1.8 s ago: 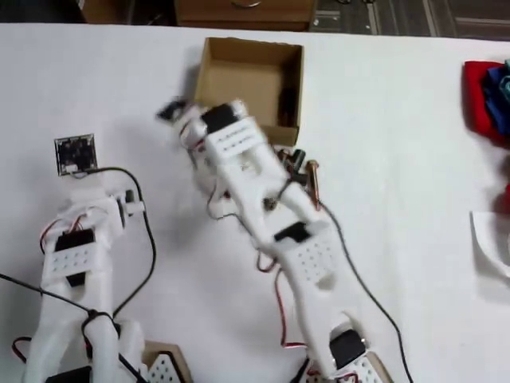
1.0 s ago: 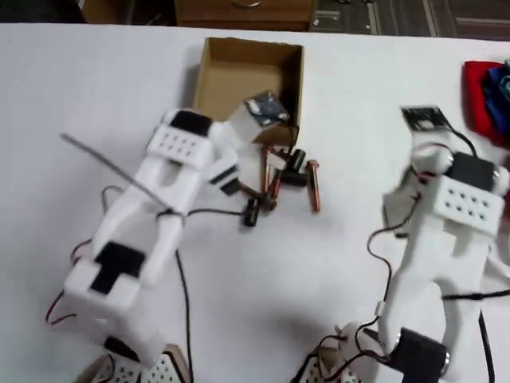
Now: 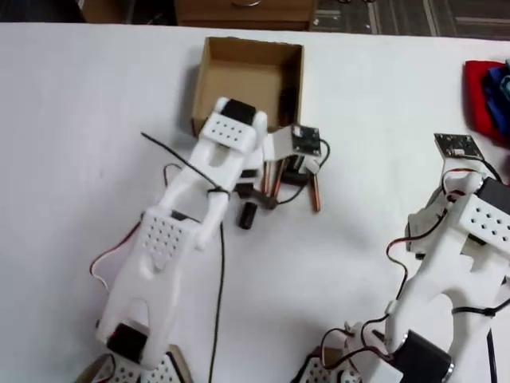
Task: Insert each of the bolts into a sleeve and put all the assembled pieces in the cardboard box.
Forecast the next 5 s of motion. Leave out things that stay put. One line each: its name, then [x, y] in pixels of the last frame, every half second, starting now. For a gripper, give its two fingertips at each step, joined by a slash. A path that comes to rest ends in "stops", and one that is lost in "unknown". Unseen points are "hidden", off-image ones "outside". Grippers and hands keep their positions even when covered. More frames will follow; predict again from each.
copper bolt: [253, 193] [256, 192] [230, 210] [201, 209] [182, 188] [178, 187] [186, 180] hidden [170, 153] [172, 134] [186, 119]
black sleeve: [248, 215] [248, 215] [233, 235] [209, 260] [185, 280] [180, 284] stops
left gripper: [247, 180]/[245, 195] [246, 180]/[243, 195] [217, 193]/[213, 208] [188, 192]/[189, 206] [170, 176]/[179, 187] [178, 171]/[195, 187] [180, 168]/[198, 183] [179, 169]/[191, 179] [170, 142]/[182, 147] [170, 119]/[185, 122] [182, 106]/[201, 109]
right gripper: [424, 223]/[437, 222] [425, 222]/[438, 220] [425, 222]/[438, 220] [422, 221]/[435, 219] [417, 219]/[430, 217] [416, 219]/[430, 217] [416, 219]/[430, 217] [416, 219]/[430, 217] [377, 215]/[393, 213] [318, 183]/[334, 179] [277, 160]/[293, 155]

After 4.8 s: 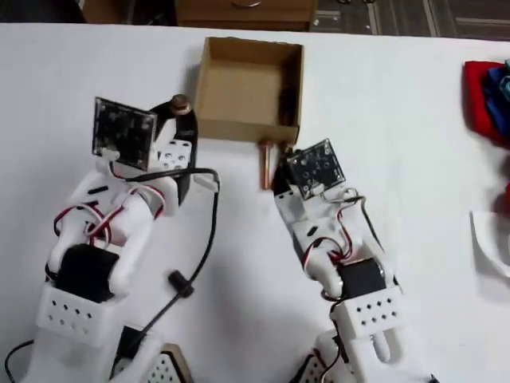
copper bolt: [175, 120] [203, 119] [231, 118] [254, 121] [257, 118] [255, 116] [262, 123] [265, 128] [266, 130] [271, 136] [273, 138]
black sleeve: [287, 156] [279, 156] [272, 156] [270, 156] [277, 158] [276, 164] [276, 166] [277, 166] [278, 166] [285, 166] [287, 166]
left gripper: [171, 106]/[189, 109] [200, 105]/[219, 109] [230, 105]/[249, 110] [253, 108]/[272, 113] [256, 105]/[275, 110] [255, 102]/[273, 108] [261, 110]/[279, 116] [263, 116]/[281, 122] [263, 119]/[281, 124] [268, 126]/[285, 132] [269, 128]/[287, 134]
right gripper: [280, 160]/[296, 155] [273, 160]/[288, 155] [265, 159]/[280, 155] [262, 159]/[278, 155] [268, 161]/[284, 156] [267, 168]/[284, 162] [267, 170]/[284, 164] [268, 170]/[284, 164] [269, 170]/[286, 164] [277, 170]/[295, 164] [279, 170]/[297, 164]

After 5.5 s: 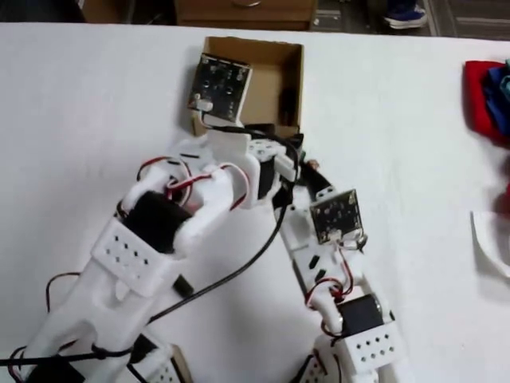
copper bolt: hidden hidden [318, 101] [293, 77] [274, 93] [266, 104] [267, 107] [268, 108] [272, 110] stops
black sleeve: [289, 166] [314, 140] [317, 100] [301, 64] hidden hidden hidden hidden hidden [273, 102] [273, 102]
left gripper: [269, 127]/[301, 138] [201, 142]/[228, 151] [147, 168]/[168, 173] [127, 193]/[142, 195] [126, 194]/[141, 196] [126, 194]/[141, 196] [126, 194]/[141, 196] [126, 194]/[141, 197] [126, 195]/[142, 197] [122, 196]/[138, 198] [101, 197]/[116, 197]
right gripper: [281, 170]/[300, 164] [305, 140]/[324, 138] [309, 100]/[326, 99] [286, 73]/[300, 70] [267, 88]/[281, 86] [259, 99]/[273, 96] [259, 102]/[273, 100] [264, 101]/[280, 99] [273, 96]/[293, 93] [277, 100]/[299, 97] [255, 141]/[275, 132]

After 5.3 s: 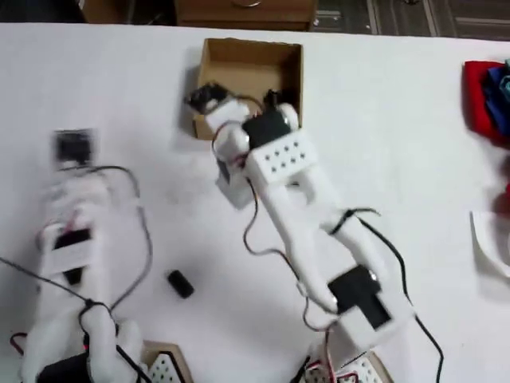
left gripper: [89, 197]/[105, 196] [14, 226]/[27, 217] outside outside outside outside [144, 159]/[162, 160] [191, 157]/[211, 155] [239, 156]/[263, 153] [253, 159]/[276, 157] [252, 164]/[265, 165]
right gripper: [244, 164]/[261, 152] [185, 259]/[199, 244] [175, 290]/[186, 275] [178, 273]/[187, 260] [218, 240]/[228, 230] [271, 204]/[283, 197] [325, 168]/[338, 164] [374, 181]/[388, 181] [406, 202]/[420, 205] stops

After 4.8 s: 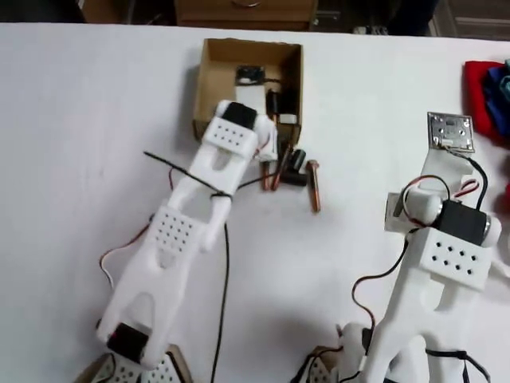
copper bolt: [265, 167] [246, 179] [240, 193] [236, 201] [236, 200] [240, 194] [251, 161] [253, 132] [257, 118] [267, 116] [279, 125]
black sleeve: hidden hidden hidden hidden hidden hidden hidden [337, 193] [308, 174] [294, 169] [292, 172]
left gripper: [257, 163]/[271, 163] [243, 168]/[255, 170] [237, 181]/[249, 184] [234, 188]/[246, 191] [233, 188]/[245, 191] [237, 180]/[249, 183] [247, 143]/[260, 146] [247, 111]/[263, 113] [253, 102]/[273, 107] [264, 103]/[285, 109] [275, 113]/[296, 119]
right gripper: [406, 202]/[420, 205] [406, 202]/[420, 205] [406, 201]/[420, 204] [406, 201]/[420, 204] [402, 205]/[416, 208] [390, 214]/[405, 216] [364, 214]/[381, 212] [328, 195]/[346, 193] [298, 175]/[319, 171] [284, 170]/[305, 166] [283, 174]/[303, 168]

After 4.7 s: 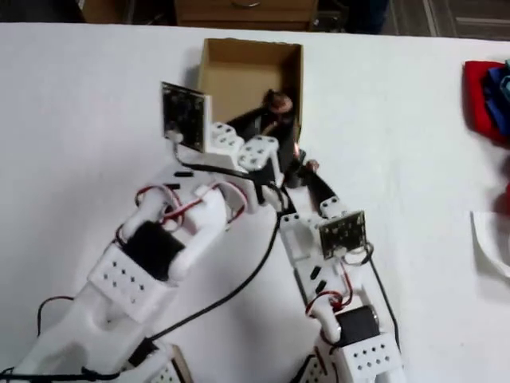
copper bolt: [273, 119] [284, 130] [287, 150] [288, 156] [295, 162] [320, 128] [290, 61] [259, 75] hidden hidden hidden
black sleeve: [292, 171] [293, 173] [292, 173] [294, 173] [300, 172] [320, 132] hidden [249, 68] hidden hidden hidden
left gripper: [269, 105]/[290, 112] [279, 117]/[299, 124] [282, 141]/[301, 149] [279, 145]/[304, 157] [265, 136]/[317, 164] [143, 140]/[185, 160] [131, 179]/[158, 184] [134, 190]/[160, 195] stops
right gripper: [282, 172]/[303, 168] [283, 174]/[303, 169] [283, 176]/[304, 170] [284, 175]/[305, 170] [290, 174]/[310, 170] [311, 130]/[330, 128] [282, 57]/[297, 55] [251, 69]/[265, 65] [247, 81]/[262, 77] [249, 92]/[266, 88] [251, 101]/[269, 97]

